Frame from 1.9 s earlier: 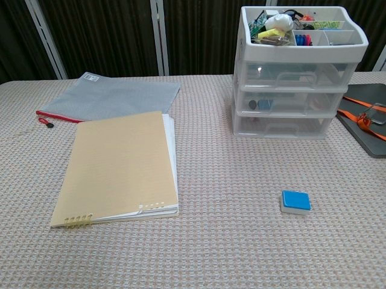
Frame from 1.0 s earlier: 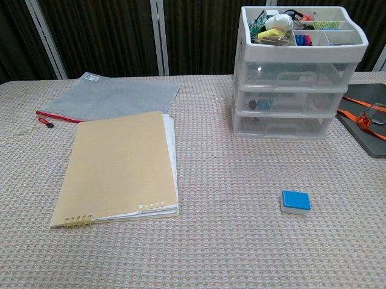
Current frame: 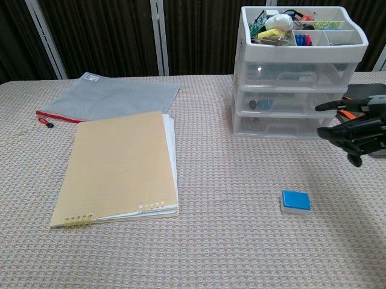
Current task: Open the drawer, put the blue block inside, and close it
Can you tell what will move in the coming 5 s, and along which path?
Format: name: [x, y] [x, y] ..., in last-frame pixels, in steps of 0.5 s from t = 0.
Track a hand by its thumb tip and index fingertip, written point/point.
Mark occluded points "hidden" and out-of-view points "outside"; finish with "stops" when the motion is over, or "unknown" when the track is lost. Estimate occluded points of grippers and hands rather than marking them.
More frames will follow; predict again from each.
five-fingered robot hand: [316, 109]/[318, 131] [302, 113]/[298, 127] [285, 122]/[280, 129] [271, 130]/[269, 133] [268, 128]/[266, 132] [270, 127]/[271, 132] [268, 126]/[267, 132] [268, 126]/[265, 131] [272, 125]/[269, 130] [269, 123]/[267, 129] [267, 123]/[263, 129]

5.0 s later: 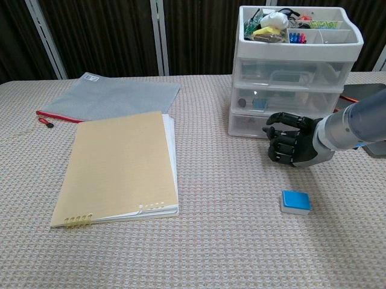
blue and white block: [296, 202] [296, 202] [296, 203] [296, 205] [296, 205] [296, 205] [296, 205] [296, 205] [296, 205] [293, 175] [307, 125]
clear plastic drawer: [276, 120] [278, 130] [279, 140] [279, 144] stops
five-fingered robot hand: [267, 123]/[263, 129] [271, 135]/[265, 140] [271, 146]/[264, 151] [271, 155]/[268, 164] [278, 163]/[275, 167] [319, 183]/[307, 156] [323, 210]/[309, 171] [307, 222]/[299, 188] [301, 219]/[296, 194] [297, 187]/[295, 165] [311, 135]/[311, 116]

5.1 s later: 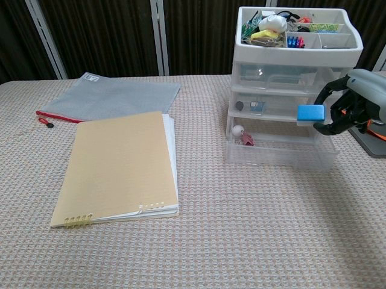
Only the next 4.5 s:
blue and white block: [311, 115] [314, 150] [314, 157] [314, 157] hidden hidden [308, 134] stops
clear plastic drawer: [279, 146] [279, 146] [279, 146] [279, 146] [279, 146] [276, 136] [276, 125] stops
five-fingered robot hand: [314, 125]/[315, 105] [309, 140]/[308, 106] [327, 146]/[296, 100] [325, 171]/[277, 145] [314, 190]/[264, 170] [320, 176]/[279, 158] [332, 160]/[297, 141] outside outside outside

